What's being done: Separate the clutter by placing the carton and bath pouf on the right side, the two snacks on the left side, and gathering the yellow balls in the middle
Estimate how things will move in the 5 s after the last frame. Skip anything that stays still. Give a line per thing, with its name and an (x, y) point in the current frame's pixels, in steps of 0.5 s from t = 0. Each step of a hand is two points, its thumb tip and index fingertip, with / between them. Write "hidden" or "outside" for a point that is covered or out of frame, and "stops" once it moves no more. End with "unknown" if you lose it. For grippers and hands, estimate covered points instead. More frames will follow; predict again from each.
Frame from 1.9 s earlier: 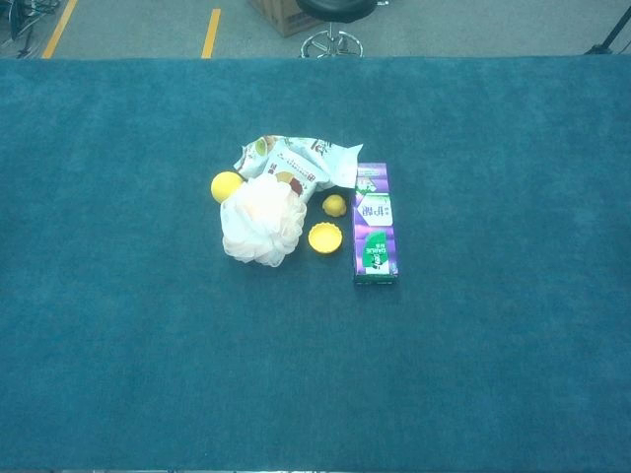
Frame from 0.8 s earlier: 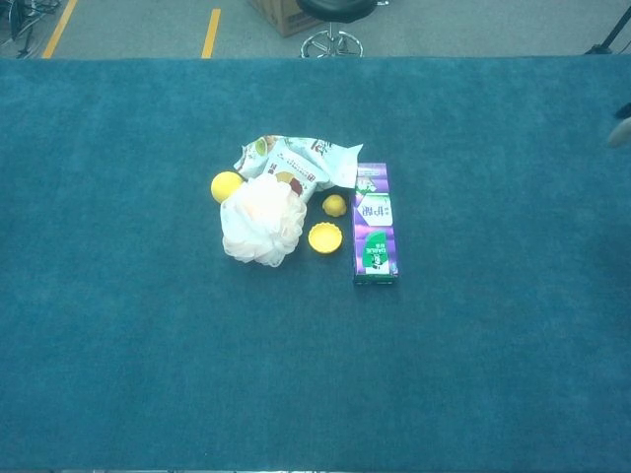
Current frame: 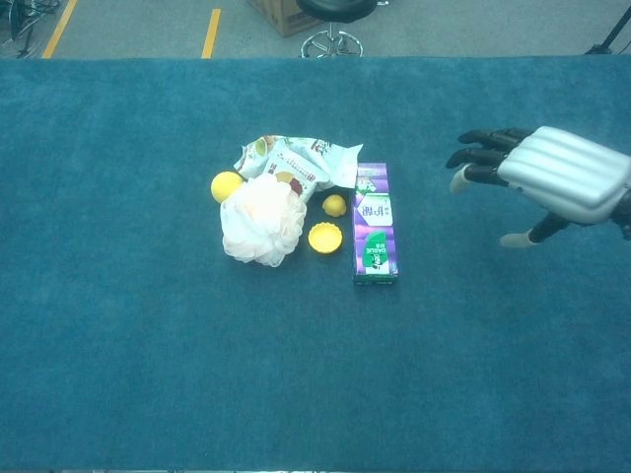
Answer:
purple toothpaste carton: (375, 224) (375, 224) (375, 224) (375, 224) (375, 224) (378, 224) (397, 228) (431, 251) (490, 295) (531, 325) (525, 323)
long white and green snack bag: (299, 163) (299, 163) (299, 163) (299, 163) (298, 162) (300, 161) (318, 164) (327, 165) stops
small white pastry packet: (289, 180) (289, 180) (289, 180) (289, 180) (289, 180) (293, 182) (312, 195) (319, 201) stops
right robot hand: (502, 240)/(454, 190) (462, 240)/(410, 199) (434, 237)/(382, 203) (412, 240)/(359, 210) (401, 242)/(348, 216) (400, 243)/(350, 216) (418, 243)/(372, 217) (453, 263)/(407, 237) (515, 307)/(464, 278) (556, 335)/(495, 300) (544, 318)/(453, 262)

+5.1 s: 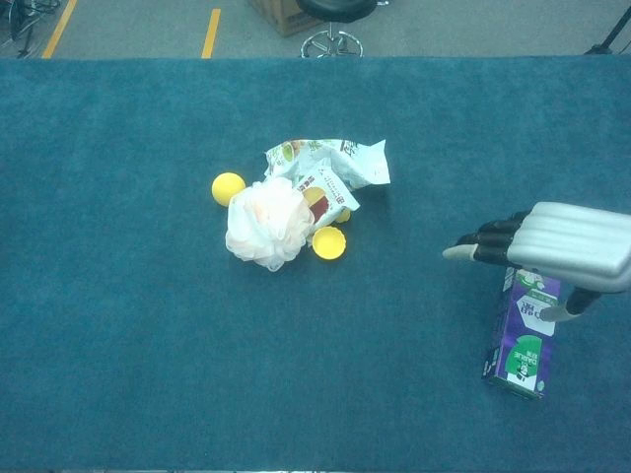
pale pink bath pouf: (269, 224) (269, 224) (269, 224) (269, 224) (267, 226) (267, 227) (277, 216) (290, 190) (333, 189) (403, 217) (458, 268)
right robot hand: (541, 314)/(445, 254) (462, 234)/(385, 158) (375, 212)/(314, 132) (332, 214)/(265, 130) (309, 232)/(235, 162) (294, 243)/(233, 199) (297, 234)/(275, 203) (307, 212)/(297, 184) (345, 212)/(337, 181) (410, 236)/(402, 204) (461, 287)/(453, 253)

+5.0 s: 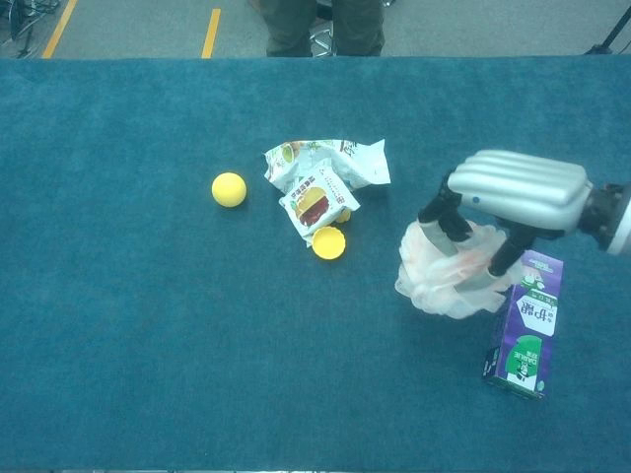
pale pink bath pouf: (458, 268) (497, 308) (467, 319) (471, 324) stops
right robot hand: (461, 287)/(453, 253) (504, 323)/(488, 291) (509, 323)/(406, 245) (494, 250)/(407, 150) (497, 117)/(444, 22) (528, 43)/(493, 0) (551, 24)/(519, 0) (569, 14)/(537, 0) (587, 0)/(554, 0) outside outside
left robot hand: outside outside outside outside (67, 185)/(93, 150) (183, 202)/(213, 170) (226, 202)/(258, 159) (245, 200)/(282, 134) (279, 184)/(319, 106) (297, 203)/(345, 137) (315, 205)/(365, 148)

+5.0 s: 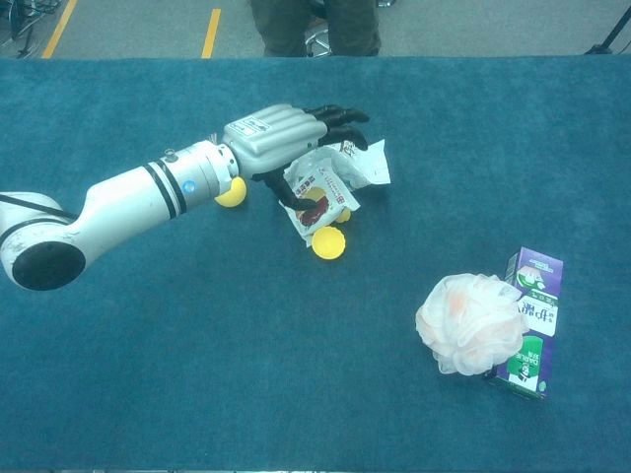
long white and green snack bag: (327, 165) (327, 165) (327, 166) (324, 167) (312, 154) (267, 126) (171, 117) (73, 137) (61, 191) (69, 220) (67, 221)
left robot hand: (315, 205)/(365, 148) (301, 190)/(345, 139) (296, 187)/(332, 142) (296, 183)/(321, 147) (295, 166)/(310, 138) (258, 139)/(267, 112) (162, 131)/(168, 102) (60, 152)/(62, 121) (40, 196)/(43, 162) (41, 196)/(71, 141) (139, 165)/(178, 109)

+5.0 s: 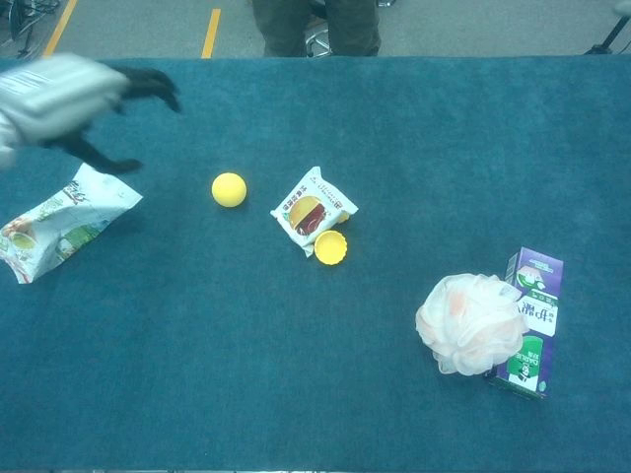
small white pastry packet: (314, 210) (314, 210) (314, 210) (314, 211) (307, 214) (307, 214) (308, 215) (308, 215) (306, 216) (300, 220) (300, 224)
left robot hand: (139, 165)/(178, 109) (253, 238)/(299, 203) (288, 224)/(330, 191) (292, 220)/(330, 193) (309, 220)/(346, 194) (316, 219)/(359, 190) (300, 214)/(342, 187) (283, 215)/(342, 182) (260, 215)/(334, 176) (236, 225)/(311, 185) (249, 230)/(324, 190)

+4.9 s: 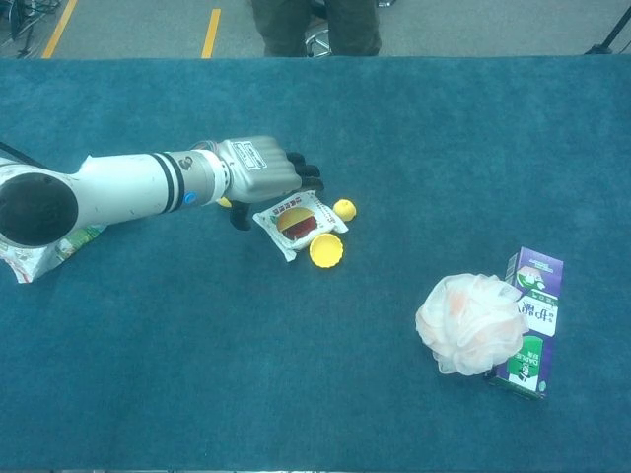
small white pastry packet: (300, 224) (300, 224) (297, 226) (292, 224) (238, 187) (172, 157) (132, 154) (121, 164) (131, 163) (132, 162) hidden
left robot hand: (247, 228)/(322, 188) (256, 237)/(331, 196) (259, 242)/(327, 208) (257, 237)/(318, 209) (204, 204)/(261, 171) (142, 176)/(193, 139) (103, 175)/(151, 137) (84, 176)/(135, 133) (100, 162)/(160, 105) (174, 176)/(228, 121) (193, 200)/(242, 151)

